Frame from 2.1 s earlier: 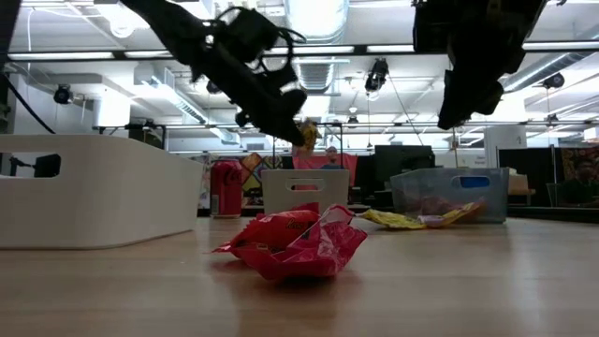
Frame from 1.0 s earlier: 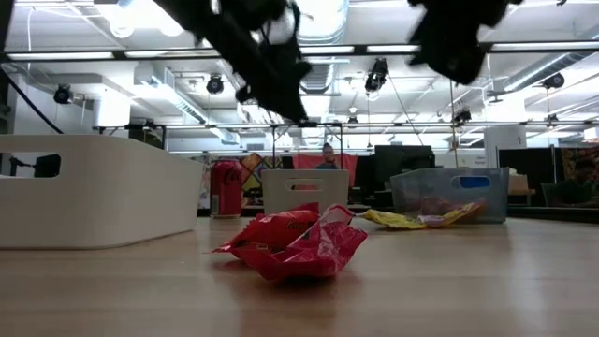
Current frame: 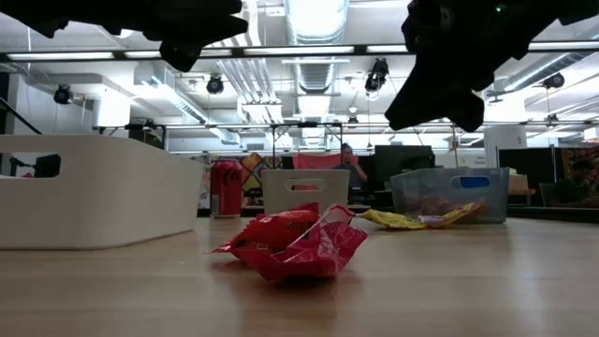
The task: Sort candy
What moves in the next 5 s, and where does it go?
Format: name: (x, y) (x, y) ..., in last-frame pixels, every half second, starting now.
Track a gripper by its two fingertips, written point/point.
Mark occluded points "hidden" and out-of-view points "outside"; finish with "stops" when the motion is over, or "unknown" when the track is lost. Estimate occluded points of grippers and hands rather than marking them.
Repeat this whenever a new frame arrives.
red candy packet: hidden hidden hidden hidden hidden hidden hidden hidden (322, 97) (307, 67) (301, 49)
robot's left gripper: (245, 24)/(241, 9) (250, 24)/(246, 9) (256, 38)/(253, 24) (266, 46)/(263, 36) (226, 24)/(221, 13) (223, 30)/(218, 20) (223, 31)/(219, 21) (226, 38)/(222, 27) (249, 62)/(247, 53) (278, 66)/(275, 53) (289, 52)/(285, 44)
robot's right gripper: (389, 120)/(391, 127) (426, 147)/(429, 151) (557, 142)/(556, 149) (440, 131)/(443, 136) (376, 169)/(380, 172) (324, 190)/(342, 192) (311, 231)/(335, 228) (323, 229)/(326, 229) (335, 128)/(336, 129) (327, 69)/(328, 71) (318, 58)/(319, 60)

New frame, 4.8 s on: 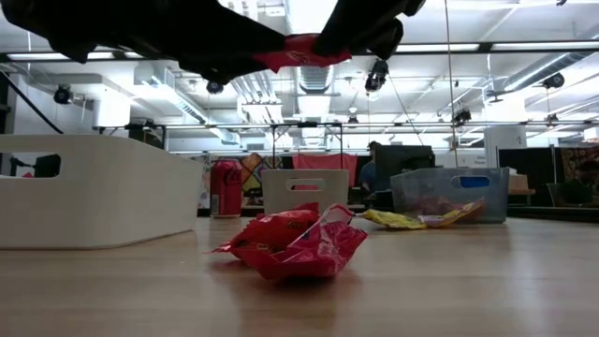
red candy packet: (299, 51) (302, 44) (172, 112) hidden hidden hidden hidden hidden hidden hidden hidden
yellow candy packet: (392, 220) (392, 220) (392, 220) (392, 220) (392, 220) (392, 220) (392, 220) (399, 220) (392, 211) (343, 82) (336, 18)
robot's left gripper: (290, 56)/(284, 44) (285, 43)/(284, 42) (170, 95)/(169, 93) (117, 146)/(116, 145) (120, 159)/(114, 161) (181, 97)/(174, 93) (226, 54)/(220, 46) (235, 45)/(230, 35) (239, 47)/(235, 38) (251, 28)/(245, 12) (291, 6)/outside
robot's right gripper: (319, 58)/(319, 60) (312, 49)/(313, 58) (318, 16)/(321, 41) (322, 25)/(324, 49) (354, 73)/(357, 88) (361, 140)/(373, 144) (368, 187)/(382, 186) (375, 228)/(389, 221) (376, 225)/(377, 224) (333, 95)/(333, 95) outside

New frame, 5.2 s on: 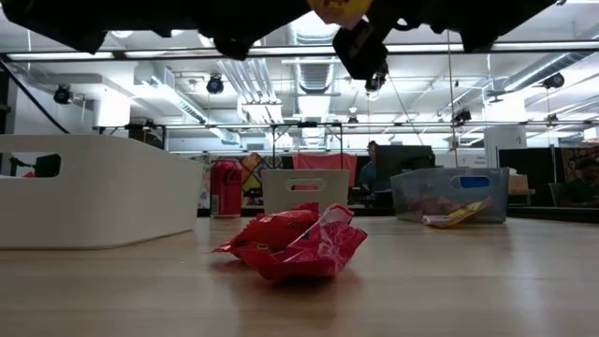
yellow candy packet: (339, 2) (334, 5) (326, 27) (317, 49) (306, 148) (309, 176) hidden hidden hidden hidden hidden
robot's left gripper: outside outside (298, 16)/(298, 16) (298, 44)/(298, 44) (293, 137)/(293, 137) (302, 162)/(303, 162) (300, 150)/(307, 150) (300, 95)/(301, 91) (290, 112)/(294, 108) (283, 170)/(290, 180) (275, 208)/(282, 221)
robot's right gripper: outside outside (324, 7)/(324, 7) (336, 27)/(339, 49) (356, 68)/(363, 84) (365, 83)/(373, 98) (367, 87)/(376, 102) (374, 85)/(380, 102) (377, 77)/(383, 96) stops

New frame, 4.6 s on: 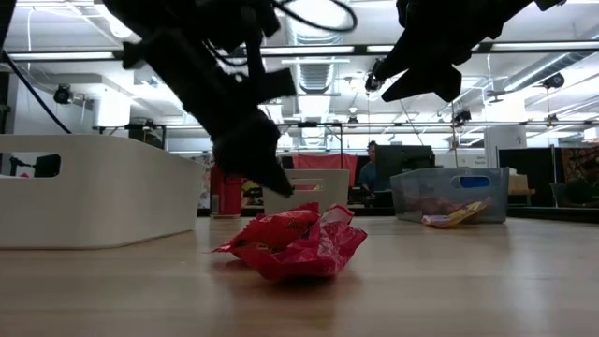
red candy packet with white lettering: (288, 222) (288, 222) (289, 211) (280, 168) (177, 130) (102, 156) hidden hidden hidden hidden hidden
robot's left gripper: (281, 180)/(289, 192) (274, 212)/(280, 226) (276, 225)/(277, 228) (273, 172)/(273, 172) (153, 107)/(153, 107) (77, 151)/(77, 151) (80, 173)/(69, 171) (117, 152)/(103, 152) (181, 112)/(169, 113) (190, 106)/(179, 106) (192, 105)/(181, 105)
robot's right gripper: (378, 79)/(383, 97) (378, 79)/(384, 98) (378, 79)/(384, 98) (378, 79)/(384, 98) (378, 79)/(384, 98) (378, 79)/(384, 98) (378, 79)/(385, 99) (431, 95)/(437, 126) outside outside outside

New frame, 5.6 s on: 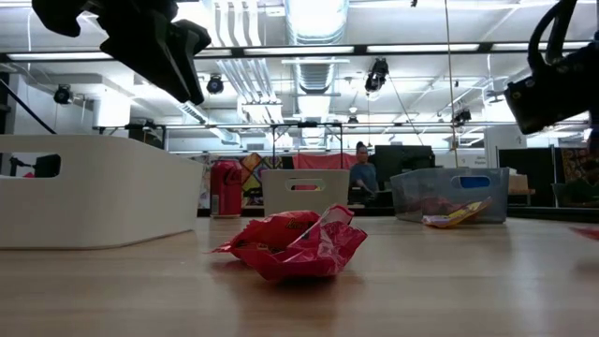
yellow and pink candy packet: (595, 234) (483, 143) (383, 95) (322, 139) (309, 176) (306, 188) stops
robot's left gripper: (197, 101)/(187, 101) (201, 99)/(193, 97) (185, 90)/(175, 86) (159, 92)/(148, 86) (129, 86)/(116, 78) (24, 58)/outside outside outside outside outside (202, 7)/(202, 7)
robot's right gripper: outside (545, 129)/(545, 129) (378, 90)/(378, 90) (331, 135)/(331, 135) (317, 167)/(319, 167) (317, 147)/(325, 148) (311, 95)/(317, 99) (318, 83)/(323, 89) (326, 73)/(329, 81) (357, 50)/(355, 61) (332, 38)/(331, 54)

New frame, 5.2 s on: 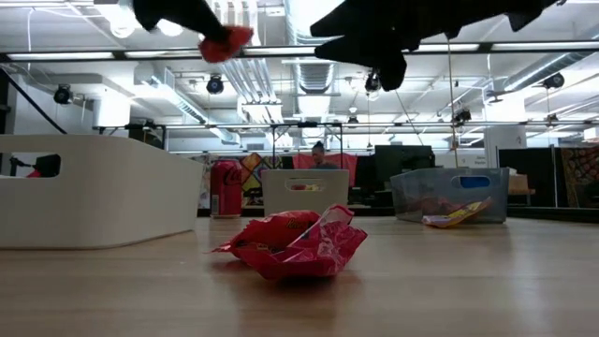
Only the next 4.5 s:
small orange-red candy packet: (225, 43) (262, 64) (285, 68) (291, 71) (343, 103) (408, 146) (431, 178) (432, 196) (432, 202) (432, 202)
robot's left gripper: (223, 35)/(223, 35) (253, 67)/(253, 67) (286, 56)/(286, 56) (289, 59)/(290, 60) (272, 61)/(280, 70) (252, 51)/(254, 51) (233, 10)/(231, 5) (235, 13)/(234, 9) (247, 33)/(246, 29) (265, 34)/(264, 31)
robot's right gripper: (312, 34)/(315, 51) (301, 47)/(308, 62) (296, 53)/(303, 67) (298, 59)/(298, 59) (327, 79)/(327, 79) (425, 141)/(425, 141) (425, 166)/(428, 166) (430, 168)/(437, 168) (397, 122)/(401, 126) (454, 99)/(455, 110)

